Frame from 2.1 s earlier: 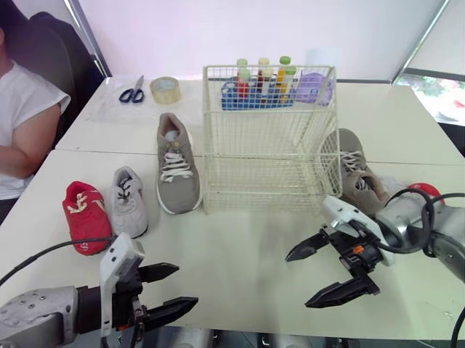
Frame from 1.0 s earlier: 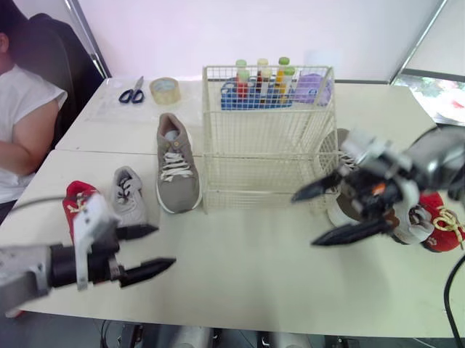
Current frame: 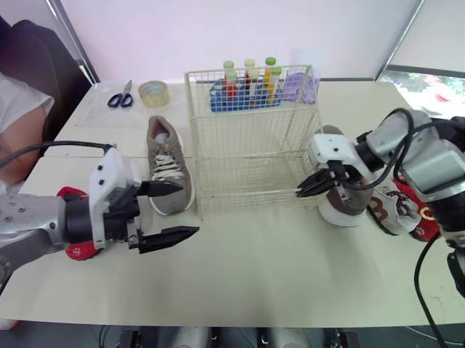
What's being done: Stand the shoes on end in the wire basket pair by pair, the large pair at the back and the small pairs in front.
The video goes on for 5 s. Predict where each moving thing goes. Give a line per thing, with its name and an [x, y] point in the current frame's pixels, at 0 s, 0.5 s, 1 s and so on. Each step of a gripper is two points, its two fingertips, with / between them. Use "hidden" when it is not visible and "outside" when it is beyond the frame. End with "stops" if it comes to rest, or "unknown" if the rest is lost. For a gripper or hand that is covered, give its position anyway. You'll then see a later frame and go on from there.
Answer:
white wire basket: [256, 144] [251, 146] [264, 147] [261, 146] [261, 146] [261, 146] [257, 146] [255, 146] [252, 145] stops
large grey sneaker: [339, 177] [339, 177] [347, 179] [347, 179] [344, 178] [338, 176] [376, 81] [327, 11] [246, 14] [214, 22] [193, 24]
small white sneaker: [392, 205] [392, 205] [400, 209] [395, 206] [395, 206] [395, 206] [391, 204] [388, 203] [383, 200] [379, 198] [379, 198]
left gripper: [183, 187]/[200, 228] [192, 187]/[206, 225] [206, 167]/[220, 202] [231, 170]/[254, 197] [229, 176]/[252, 203] [228, 178]/[249, 205] [214, 150]/[235, 176] [141, 53]/[160, 64] [113, 0]/[130, 0] [120, 0]/[134, 3] [113, 0]/[126, 7]
right gripper: [297, 188]/[296, 195] [290, 198]/[288, 206] [365, 66]/[345, 86] [396, 155]/[360, 159] [376, 184]/[344, 184] [357, 186]/[342, 186] [403, 76]/[396, 78] [367, 1]/[355, 3] [296, 0]/[286, 5] [268, 0]/[261, 14] [248, 0]/[242, 23]

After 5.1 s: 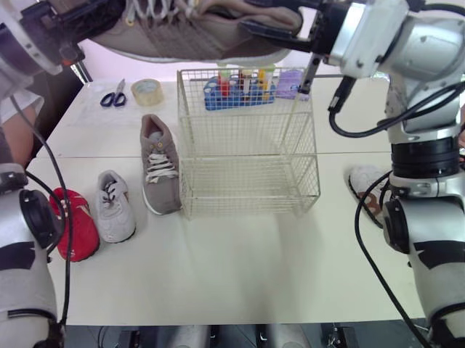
large grey sneaker: [190, 25] [154, 9] hidden hidden [178, 10] [200, 10] [262, 20] [280, 37] [278, 63] [273, 90] [273, 89]
left gripper: [113, 0]/[125, 7] [102, 0]/[116, 2] [98, 0]/[113, 0] [127, 0]/[140, 0] [154, 0]/[164, 0] [160, 32]/[175, 32] [167, 99]/[193, 106] [160, 104]/[188, 113] [163, 106]/[189, 113] [168, 107]/[194, 114] [171, 103]/[197, 108]
right gripper: [246, 0]/[239, 24] [295, 0]/[281, 6] [297, 13]/[284, 8] [283, 8]/[268, 5] [276, 0]/[260, 0] [293, 0]/[278, 0] [314, 0]/[303, 4] [309, 11]/[295, 36] [312, 29]/[297, 63] [314, 49]/[297, 82] [305, 61]/[277, 81]

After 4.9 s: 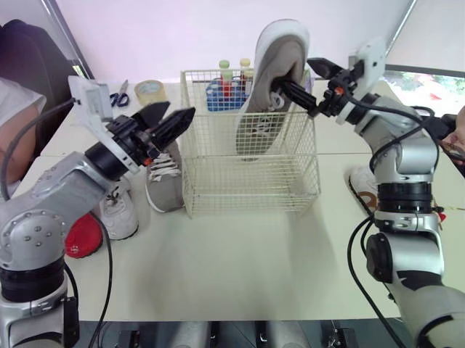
white wire basket: [249, 144] [248, 141] [255, 143] [260, 145] [260, 145] [260, 145] [260, 145] [264, 144] [275, 142] stops
left gripper: [170, 102]/[195, 108] [179, 105]/[203, 110] [184, 107]/[208, 112] [187, 106]/[211, 112] [189, 117]/[210, 128] [188, 148]/[204, 170] [191, 176]/[204, 207] [203, 185]/[219, 216] [203, 179]/[221, 208] [207, 177]/[224, 204] [209, 173]/[225, 199]
right gripper: [307, 60]/[276, 82] [294, 69]/[286, 78] [299, 68]/[291, 79] [308, 59]/[294, 75] [317, 67]/[300, 89] [322, 108]/[316, 134] [323, 148]/[327, 176] [311, 175]/[318, 194] [310, 189]/[308, 199] [298, 193]/[298, 209] [300, 125]/[289, 146]

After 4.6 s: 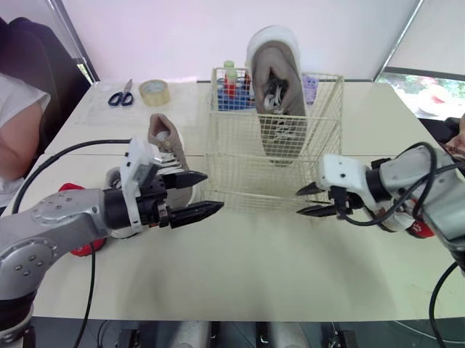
white wire basket: [273, 145] [273, 145] [271, 145] [272, 144] [283, 142] [294, 142] [292, 143] [293, 145] [294, 148] [294, 150] [295, 152]
large grey sneaker: [278, 94] [278, 94] [275, 94] [274, 92] [288, 91] [302, 91] [300, 92] [305, 94] [310, 96] [321, 97] [333, 99]
left gripper: [208, 176]/[225, 204] [209, 172]/[225, 198] [211, 167]/[229, 192] [217, 165]/[234, 189] [222, 165]/[239, 188] [233, 164]/[244, 192] [242, 172]/[246, 202] [245, 182]/[248, 203] [248, 192]/[250, 203] [249, 196]/[251, 204] [251, 196]/[253, 205]
right gripper: [296, 194]/[296, 212] [301, 108]/[287, 129] [296, 62]/[274, 82] [288, 67]/[274, 79] [300, 70]/[292, 76] [314, 72]/[306, 80] [313, 75]/[304, 82] [318, 81]/[309, 88] [323, 87]/[314, 94] [336, 90]/[327, 97] [352, 95]/[335, 106]

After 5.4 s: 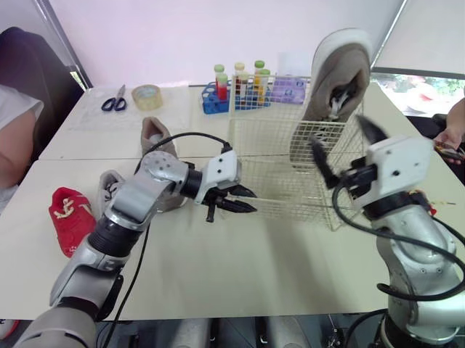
white wire basket: [296, 152] [299, 151] [306, 151] [310, 152] [310, 152] [314, 153] [319, 154] [325, 156] [323, 155] [320, 154] [318, 154]
large grey sneaker: [332, 99] [335, 98] [347, 97] [354, 96] [354, 96] [358, 97] [364, 99] [369, 101] [365, 100] [362, 100] [358, 101]
large grey sneaker: [163, 165] [163, 165] [167, 163] [170, 161] [171, 160] [207, 123] [253, 77] [299, 30] [305, 54] [301, 71] [293, 82]
small white sneaker: hidden [378, 197] [384, 199] [388, 201] [388, 201] [390, 202] [394, 204] [397, 205] [395, 204] [393, 203] [392, 202]
left gripper: [256, 196]/[257, 210] [180, 130]/[196, 152] [133, 116]/[144, 123] [146, 135]/[149, 138] [162, 145]/[165, 149] [202, 108]/[202, 117] [247, 58]/[245, 74] [292, 9]/[288, 30] [296, 40]/[300, 53] [283, 73]/[293, 86] [259, 109]/[275, 126]
right gripper: [357, 115]/[311, 136] [296, 122]/[278, 161] [285, 145]/[283, 190] [291, 161]/[290, 205] [309, 162]/[303, 205] [332, 166]/[318, 205] [357, 172]/[333, 205] [381, 178]/[349, 206] [377, 177]/[344, 203] [387, 177]/[358, 197] [407, 179]/[384, 189]

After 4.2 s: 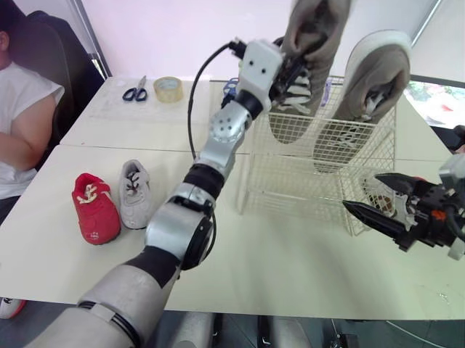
white wire basket: [322, 154] [319, 154] [317, 153] [315, 153] [315, 153] [314, 153] [308, 152] [306, 152] [306, 152] [305, 151] [299, 149]
large grey sneaker: [364, 100] [360, 101] [356, 101] [352, 102] [352, 102] [351, 101] [346, 99] [344, 99] [344, 99] [342, 98] [335, 95]
large grey sneaker: [307, 64] [298, 75] [289, 87] [280, 99] [280, 99] [279, 99] [273, 99] [269, 97] [268, 95] [267, 95] [262, 94]
small white sneaker: [395, 204] [393, 203] [391, 201] [389, 200] [389, 200] [391, 198] [398, 186] hidden hidden [253, 6] [218, 23]
left gripper: [298, 52]/[304, 62] [273, 87]/[286, 102] [249, 123]/[267, 142] [225, 158]/[248, 182] [234, 175]/[259, 202] [242, 187]/[266, 216] [241, 180]/[263, 209] [220, 141]/[239, 163] [184, 74]/[198, 84] [149, 0]/[160, 1] [165, 2]/[174, 6]
right gripper: [375, 176]/[342, 202] [395, 178]/[368, 194] [416, 180]/[395, 185] [436, 181]/[421, 177] [422, 195]/[398, 197] [410, 204]/[381, 209] [407, 193]/[380, 189] outside outside [291, 2]/[280, 8] [263, 15]/[250, 41]

